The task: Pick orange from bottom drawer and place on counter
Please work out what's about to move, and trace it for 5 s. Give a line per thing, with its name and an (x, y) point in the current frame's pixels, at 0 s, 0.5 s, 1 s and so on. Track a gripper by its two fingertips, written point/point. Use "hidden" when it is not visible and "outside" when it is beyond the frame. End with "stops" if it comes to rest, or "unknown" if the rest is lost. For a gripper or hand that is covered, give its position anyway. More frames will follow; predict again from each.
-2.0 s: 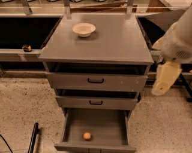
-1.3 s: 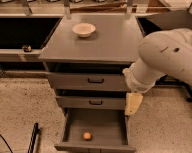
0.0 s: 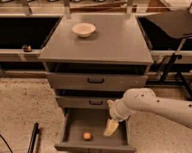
white gripper with yellow fingers: (106, 135)/(108, 102) (103, 132)/(107, 99) (100, 132)/(103, 100) (93, 131)/(97, 100) (91, 128)/(96, 98) (89, 125)/(94, 97) (86, 118)/(91, 93) (83, 114)/(88, 91) (81, 113)/(86, 93) (80, 118)/(82, 98) (83, 131)/(83, 109)

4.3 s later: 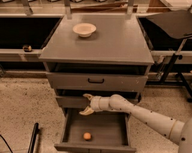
white gripper with yellow fingers: (80, 113)/(84, 95) (81, 127)/(82, 105) (87, 136)/(85, 111) (89, 141)/(88, 113) (87, 140)/(87, 114) (85, 142)/(86, 118) (83, 144)/(85, 120) (81, 140)/(82, 126) (82, 137)/(83, 129) (82, 141)/(84, 127) (83, 140)/(84, 127)

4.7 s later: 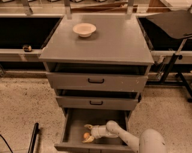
orange: (87, 136) (87, 136) (87, 135) (89, 132) (93, 127) (98, 123) (103, 120) (103, 120) (101, 121) (104, 116) (107, 111)
white gripper with yellow fingers: (83, 142)/(85, 126) (83, 140)/(84, 128) (83, 138)/(84, 130) (85, 135)/(85, 128) (89, 129)/(90, 123) (94, 126)/(95, 119) (98, 123)/(99, 115) (98, 123)/(98, 116) (96, 125)/(96, 117) (99, 122)/(97, 112) (102, 118)/(99, 108)

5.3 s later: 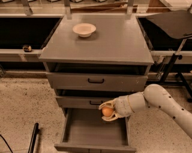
orange: (107, 111) (101, 97) (95, 76) (96, 62) (97, 53) (100, 48) (108, 40) (111, 38) (112, 38) (108, 39) (106, 40)
white gripper with yellow fingers: (103, 118)/(99, 108) (97, 104)/(93, 94) (90, 84)/(86, 74) (90, 68)/(88, 59) (91, 59)/(89, 50) (93, 53)/(93, 44) (101, 44)/(102, 34) (104, 40)/(106, 32) (105, 40)/(108, 33) (101, 41)/(104, 34) (99, 42)/(101, 36)

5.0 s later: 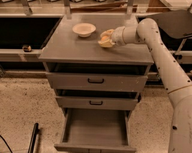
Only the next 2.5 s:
white gripper with yellow fingers: (99, 42)/(101, 36) (98, 43)/(101, 36) (98, 47)/(103, 32) (98, 52)/(107, 27) (100, 51)/(109, 22) (102, 49)/(111, 19)

